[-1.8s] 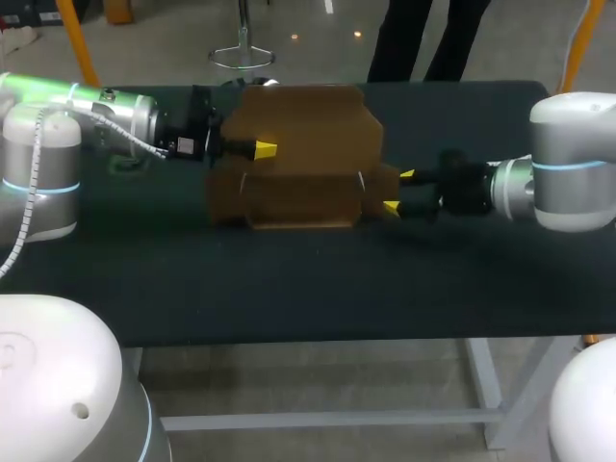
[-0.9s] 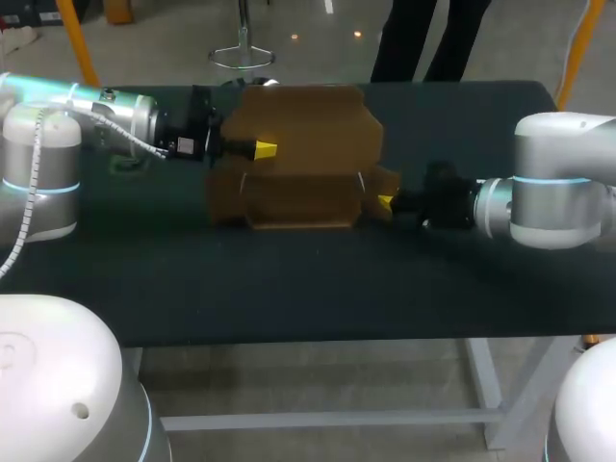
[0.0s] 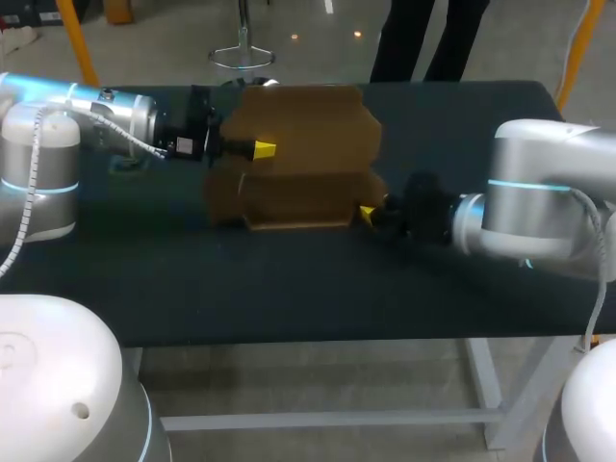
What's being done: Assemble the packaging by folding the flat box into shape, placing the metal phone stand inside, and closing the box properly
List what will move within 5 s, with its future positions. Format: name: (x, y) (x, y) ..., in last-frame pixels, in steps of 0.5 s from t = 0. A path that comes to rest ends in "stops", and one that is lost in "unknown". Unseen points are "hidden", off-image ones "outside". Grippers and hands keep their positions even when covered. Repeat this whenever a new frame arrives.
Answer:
robot's right gripper: (374, 206) (366, 212) (360, 216) (358, 222) (371, 234) (396, 238) (415, 221) (397, 210) (379, 205) (365, 199) (361, 199)

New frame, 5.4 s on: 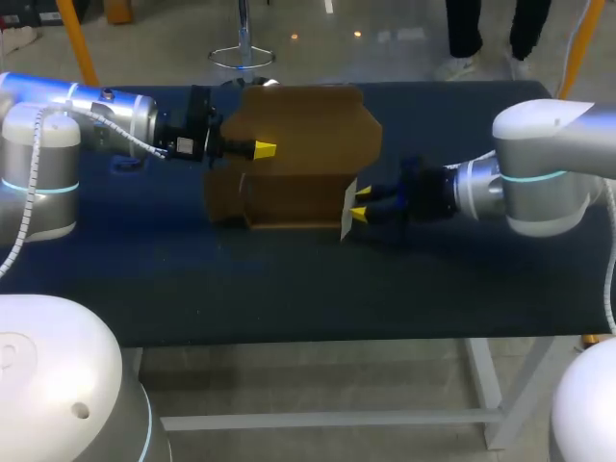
cardboard box: (295, 160) (295, 160) (295, 160) (295, 160) (295, 159) (295, 159) (295, 159) (295, 159) (295, 159) (296, 161) (303, 171)
robot's left gripper: (267, 147) (267, 147) (267, 147) (267, 147) (267, 147) (267, 147) (267, 147) (268, 147) (268, 147) (270, 144) (257, 136)

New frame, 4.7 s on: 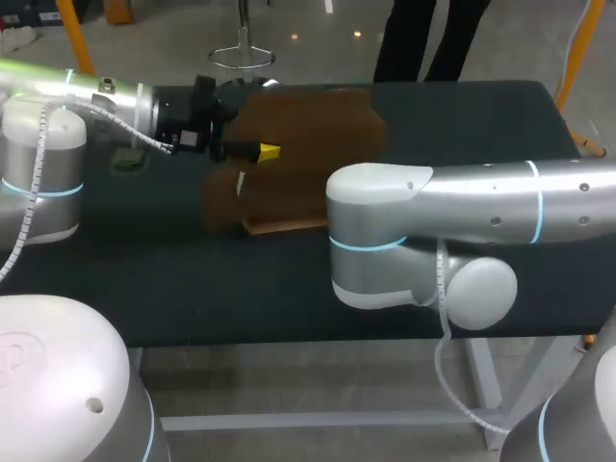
cardboard box: (296, 162) (308, 177) (321, 183) (335, 177) (340, 164) (341, 151) (340, 143) (339, 144) (335, 160) (329, 168) (321, 178)
robot's left gripper: (270, 138) (249, 138) (225, 142) (206, 138) (196, 144) (190, 152) (191, 149) (203, 156) (203, 160) (203, 161) (202, 172)
robot's right gripper: (355, 192) (364, 189) (371, 185) (375, 183) (376, 179) (379, 187) (380, 187) (395, 199) (402, 212) (399, 218) (390, 223)

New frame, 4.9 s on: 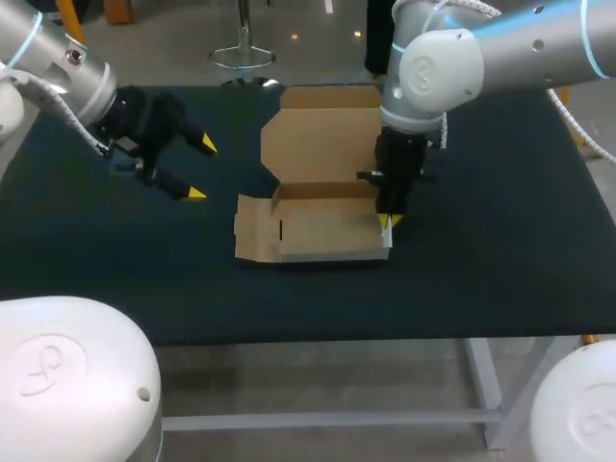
cardboard box: (321, 177) (319, 187) (317, 194) (314, 195) (312, 193) stops
robot's right gripper: (391, 222) (390, 229) (388, 235) (385, 235) (381, 233) (380, 232) stops

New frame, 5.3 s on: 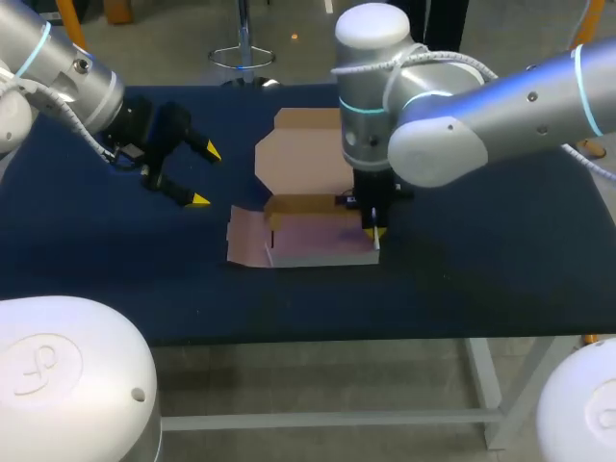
robot's left gripper: (206, 178) (206, 178) (206, 178) (206, 178) (206, 178) (206, 178) (208, 176) (208, 200) (206, 205) (205, 212) (213, 228)

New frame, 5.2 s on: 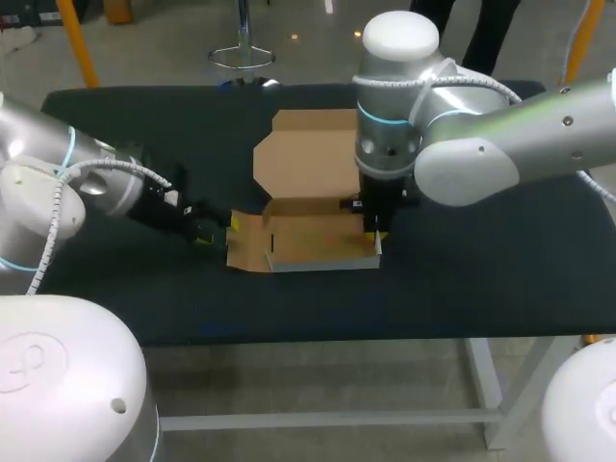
robot's left gripper: (217, 231) (229, 237) (239, 231) (250, 222) (257, 219) (224, 214) (203, 226) (206, 234) (217, 238) (231, 235) (244, 226)

